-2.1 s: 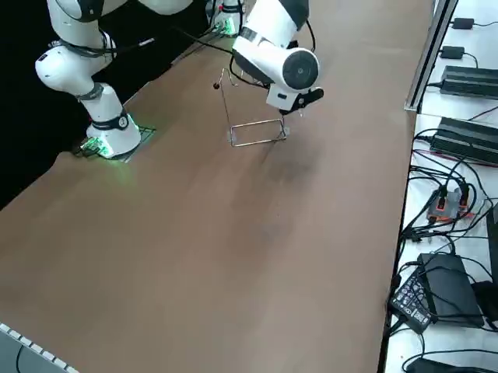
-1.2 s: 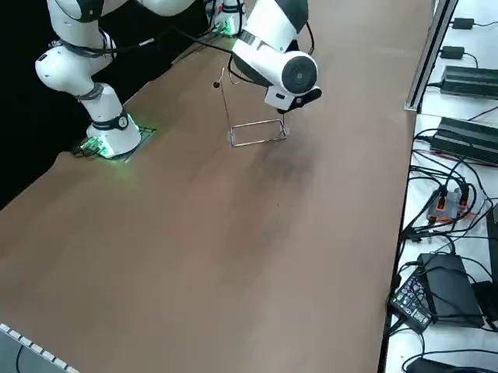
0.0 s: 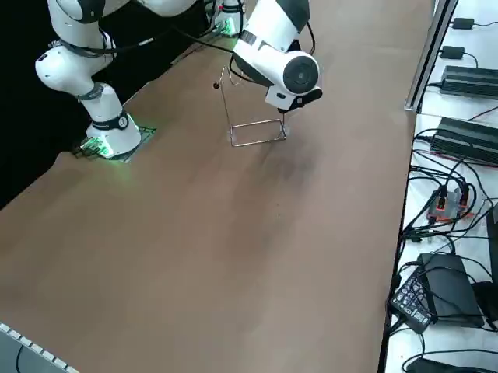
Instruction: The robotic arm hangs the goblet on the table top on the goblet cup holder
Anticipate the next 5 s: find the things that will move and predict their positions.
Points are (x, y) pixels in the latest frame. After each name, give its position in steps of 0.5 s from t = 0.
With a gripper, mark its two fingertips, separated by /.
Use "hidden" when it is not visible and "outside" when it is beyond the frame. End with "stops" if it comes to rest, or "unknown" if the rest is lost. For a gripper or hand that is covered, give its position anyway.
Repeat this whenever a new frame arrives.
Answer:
clear glass goblet: (285, 95) (283, 94) (282, 94) (280, 94) (277, 93) (278, 94) (278, 95) (277, 96) (276, 97) stops

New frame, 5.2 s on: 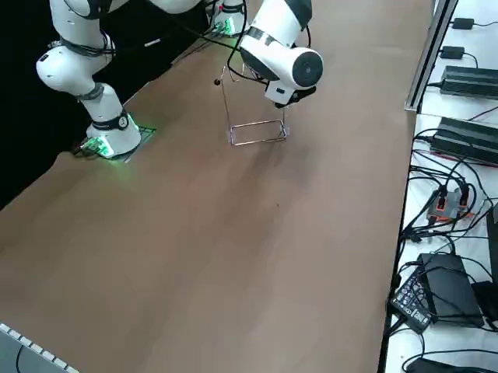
black two-finger gripper: (267, 83)/(272, 77) (266, 84)/(271, 78) (264, 86)/(272, 77) (261, 89)/(274, 73) (260, 90)/(274, 73) (259, 92)/(275, 74) (266, 98)/(280, 78) (274, 105)/(288, 84) (277, 107)/(291, 85) (274, 103)/(289, 81) (262, 97)/(277, 76)

